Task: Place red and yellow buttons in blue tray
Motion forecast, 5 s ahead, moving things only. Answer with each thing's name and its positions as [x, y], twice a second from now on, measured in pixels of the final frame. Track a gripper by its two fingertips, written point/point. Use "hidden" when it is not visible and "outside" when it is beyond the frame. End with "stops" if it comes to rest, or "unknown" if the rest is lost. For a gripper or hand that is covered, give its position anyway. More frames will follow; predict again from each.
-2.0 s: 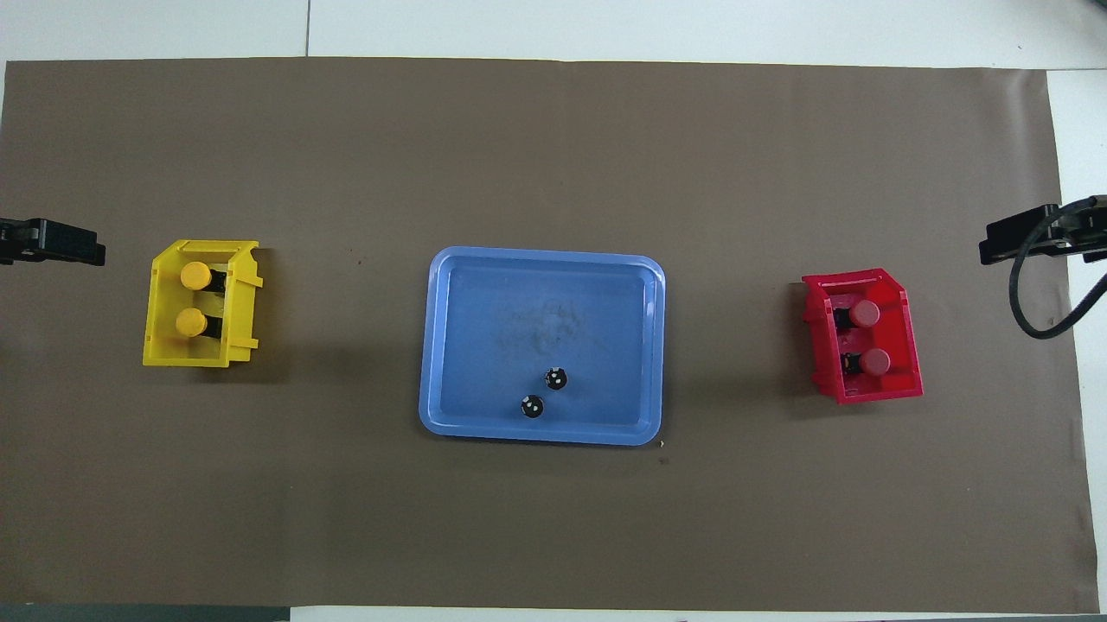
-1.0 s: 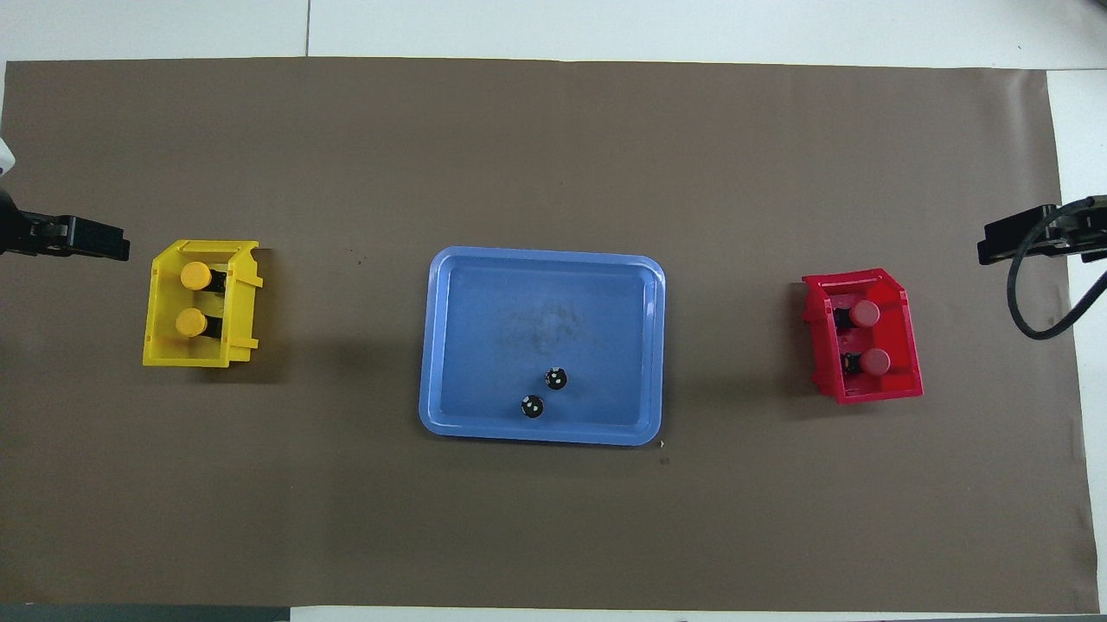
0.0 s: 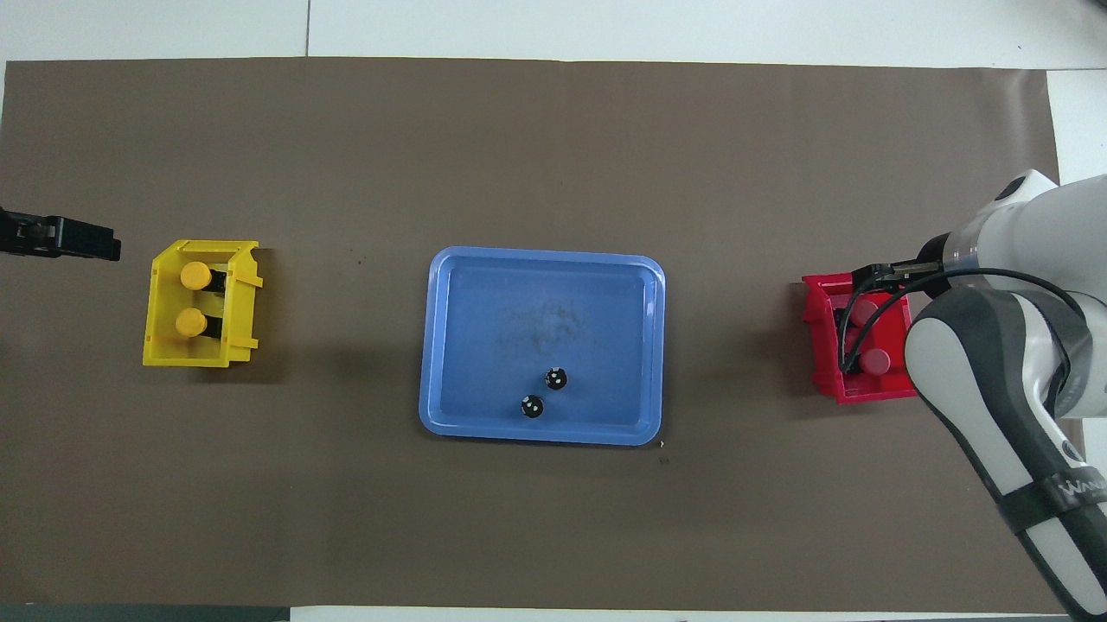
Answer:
red button with black base: [858, 314] [858, 314] [858, 314] [858, 314] [867, 282] [742, 246] hidden hidden [560, 316] stops
robot's left gripper: [109, 248]/[21, 244] [116, 306]/[29, 296] [108, 311]/[24, 302] [142, 289]/[58, 283] [138, 294]/[55, 289] [138, 296]/[55, 290] [133, 295]/[49, 291] [116, 278]/[40, 278] [184, 252]/[133, 252] [210, 267]/[162, 266] [215, 275]/[171, 275]
robot's right gripper: [911, 283]/[858, 286] [891, 298]/[842, 301] [885, 308]/[841, 312] [871, 307]/[841, 310] [903, 278]/[876, 281] [764, 225]/[734, 224] [588, 283]/[562, 282] [577, 306]/[553, 306] [592, 298]/[540, 298] [800, 228]/[723, 223] [891, 261]/[821, 266]

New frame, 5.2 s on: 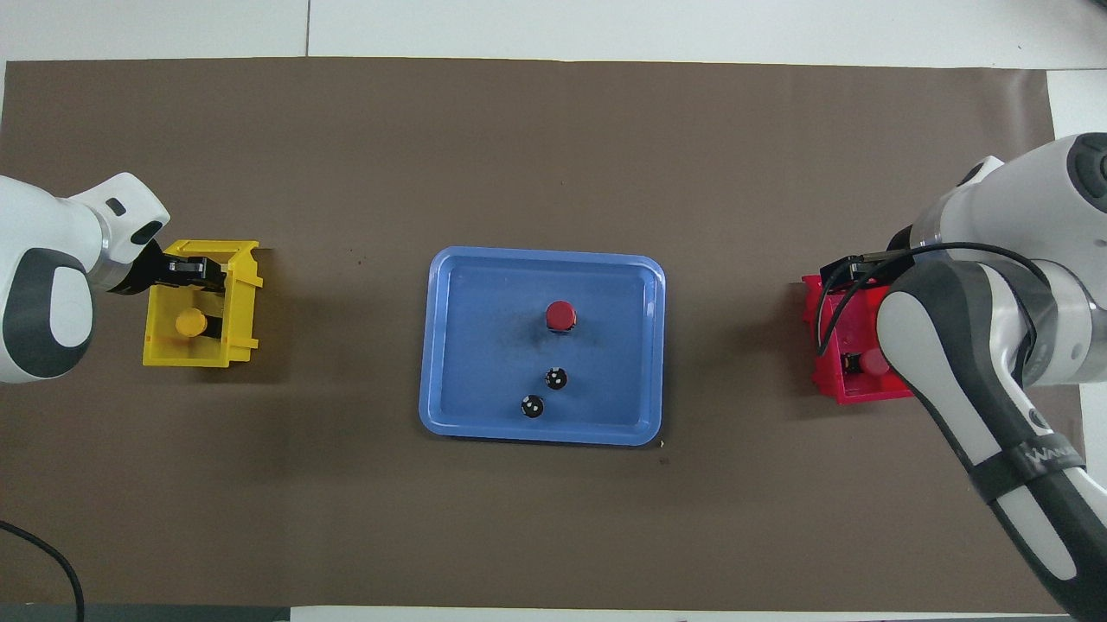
red button with black base: [868, 363] [868, 363] [868, 363] [868, 363] [868, 363] [875, 347] [870, 318] [712, 268] [631, 276] [620, 302] [621, 302]
yellow button with black base: [202, 276] [202, 276] [251, 261] hidden hidden hidden [505, 313] stops
robot's left gripper: [214, 278]/[173, 278] [204, 273]/[176, 273] [190, 230]/[155, 229] [450, 297]/[420, 299] [517, 312]/[489, 315] [527, 308]/[470, 314] [433, 280]/[362, 285] [243, 264]/[164, 261] [138, 277]/[53, 271] [168, 278]/[112, 278] [208, 307]/[160, 308]
robot's right gripper: [897, 280]/[829, 285] [897, 322]/[839, 329] [893, 342]/[843, 348] [899, 354]/[849, 359] [892, 358]/[848, 363] [883, 356]/[855, 359] [910, 311]/[879, 315] [724, 265]/[691, 264] [648, 274]/[620, 272] [635, 302]/[607, 300] [653, 296]/[601, 293]

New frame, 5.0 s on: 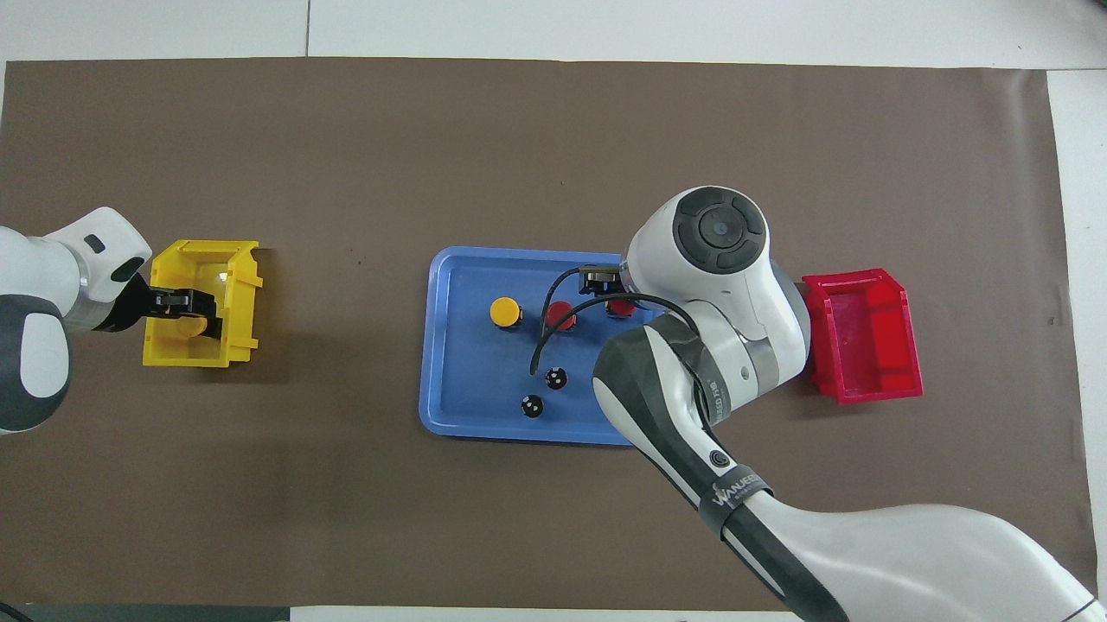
yellow button with black base: [197, 323] [197, 323] [196, 323] [187, 316] [297, 297] [433, 308] [452, 311] stops
robot's left gripper: [208, 307]/[160, 308] [207, 315]/[163, 316] [206, 316]/[170, 317] [144, 289]/[112, 289] [300, 284]/[267, 283] [443, 295]/[413, 296] [463, 302]/[435, 303] [473, 303]/[431, 304] [453, 302]/[383, 300] [222, 283]/[137, 277] [135, 273]/[44, 260]
robot's right gripper: [655, 294]/[601, 292] [799, 222]/[720, 209] [1010, 220]/[912, 208] outside/[1013, 239] outside/[1084, 269] outside/[1047, 273] outside/[1044, 274] stops

